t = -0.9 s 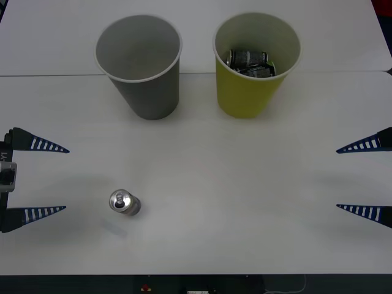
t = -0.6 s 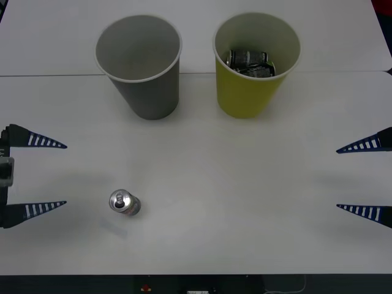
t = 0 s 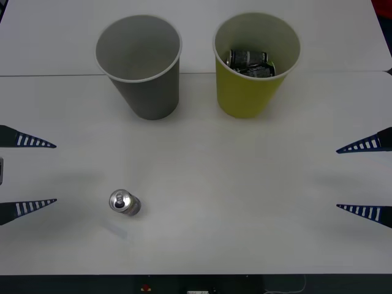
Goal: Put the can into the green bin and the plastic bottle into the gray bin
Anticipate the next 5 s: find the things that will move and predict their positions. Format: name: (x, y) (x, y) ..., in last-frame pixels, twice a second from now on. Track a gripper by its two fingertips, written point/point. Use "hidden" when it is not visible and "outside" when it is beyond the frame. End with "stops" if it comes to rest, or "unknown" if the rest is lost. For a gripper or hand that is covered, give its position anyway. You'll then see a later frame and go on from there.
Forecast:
black Pepsi can: (125, 203) (125, 203) (125, 203) (125, 203) (125, 203) (125, 203) (125, 203) (123, 203) (122, 202) (129, 197) (147, 173)
robot's left gripper: (56, 198)/(56, 149) (58, 207)/(63, 160) (64, 214)/(68, 170) (85, 221)/(88, 179) (113, 222)/(113, 181) (133, 223)/(132, 183) (136, 217)/(135, 189) (135, 203)/(135, 201) (135, 205)/(135, 202) (143, 197)/(143, 194) (163, 171)/(162, 169)

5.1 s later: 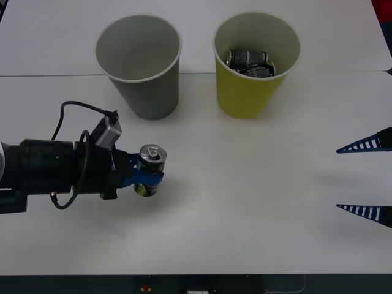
black Pepsi can: (149, 170) (162, 144) (185, 106) (214, 63) (242, 20) (256, 24) (260, 41) (253, 47) (249, 45) stops
robot's left gripper: (166, 168)/(165, 166) (180, 144)/(179, 142) (192, 98)/(190, 96) (223, 40)/(221, 38) (260, 15)/(258, 13) (279, 21)/(277, 19) (285, 31)/(265, 5) (252, 54)/(230, 11) (187, 105)/(172, 57) (135, 145)/(129, 94) (104, 171)/(105, 120)

